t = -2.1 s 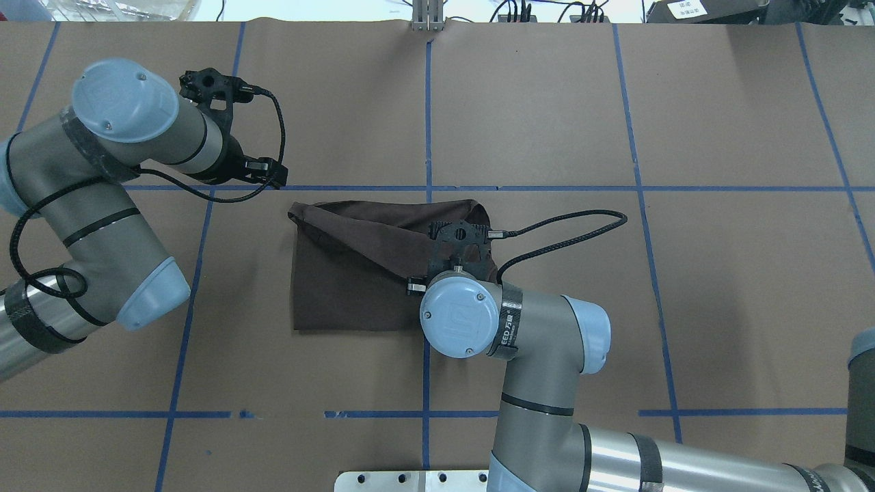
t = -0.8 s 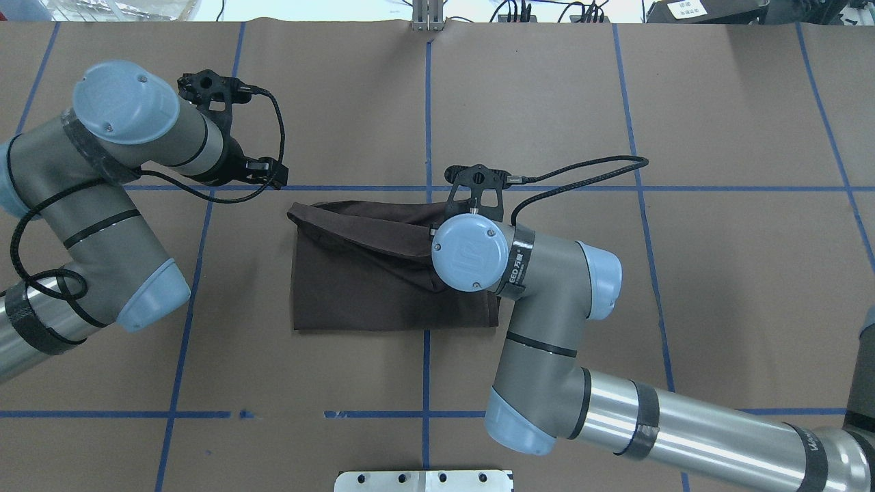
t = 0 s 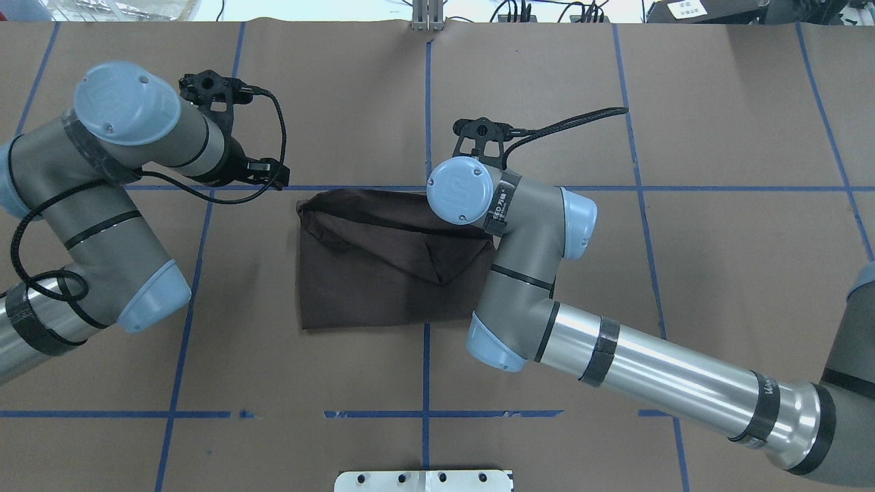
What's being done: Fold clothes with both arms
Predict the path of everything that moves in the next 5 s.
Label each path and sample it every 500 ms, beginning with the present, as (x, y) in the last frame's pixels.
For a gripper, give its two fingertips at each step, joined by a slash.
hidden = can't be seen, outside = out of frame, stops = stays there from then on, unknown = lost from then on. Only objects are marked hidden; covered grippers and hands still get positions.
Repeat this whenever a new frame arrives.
robot's right gripper: (486, 188)/(486, 188) (461, 173)/(493, 176) (426, 183)/(477, 188) (408, 236)/(457, 236) (425, 265)/(450, 264) (426, 281)/(451, 279) (426, 286)/(450, 285) (430, 285)/(448, 284) stops

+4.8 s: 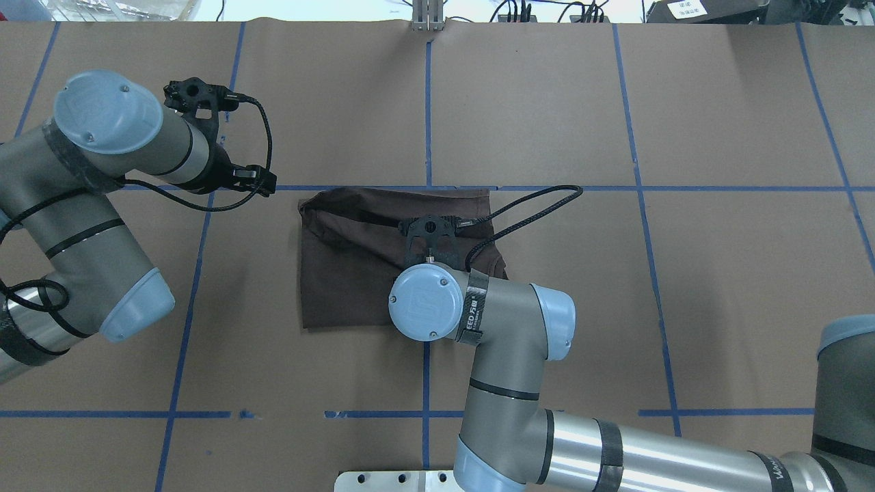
robot's right gripper: (432, 279)/(447, 278) (431, 280)/(447, 279) (438, 280)/(440, 280) (436, 268)/(436, 268) (445, 235)/(445, 235) (419, 268)/(440, 269) (414, 280)/(440, 280) (420, 276)/(443, 276) (425, 276)/(446, 275) (434, 274)/(434, 274) (439, 247)/(439, 247)

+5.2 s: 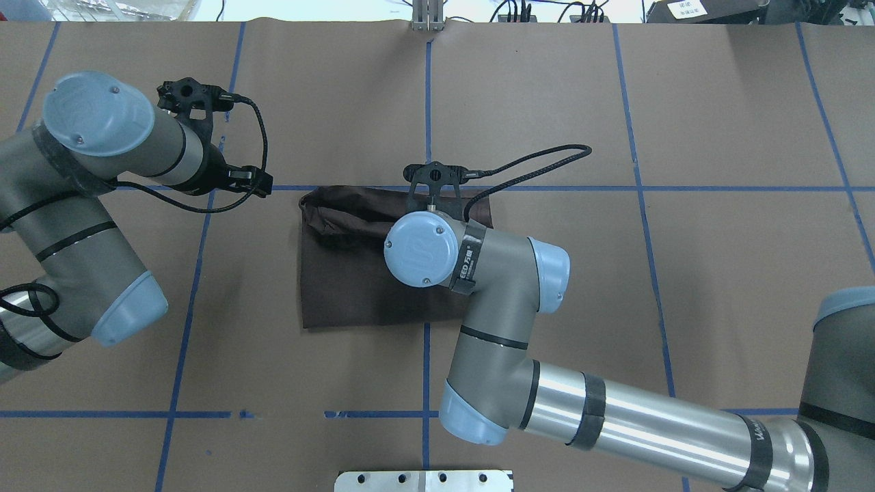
dark brown shirt: (401, 256) (405, 246) (408, 237) stops
robot's left gripper: (210, 186)/(263, 192) (210, 186)/(263, 192) (210, 187)/(264, 193) (216, 185)/(269, 191) (180, 172)/(238, 184) outside/(34, 146) outside outside outside stops
robot's right gripper: (441, 226)/(441, 226) (437, 176)/(437, 176) (447, 151)/(447, 151) (438, 122)/(476, 126) (556, 124)/(611, 119) (773, 154)/(829, 139) outside outside stops

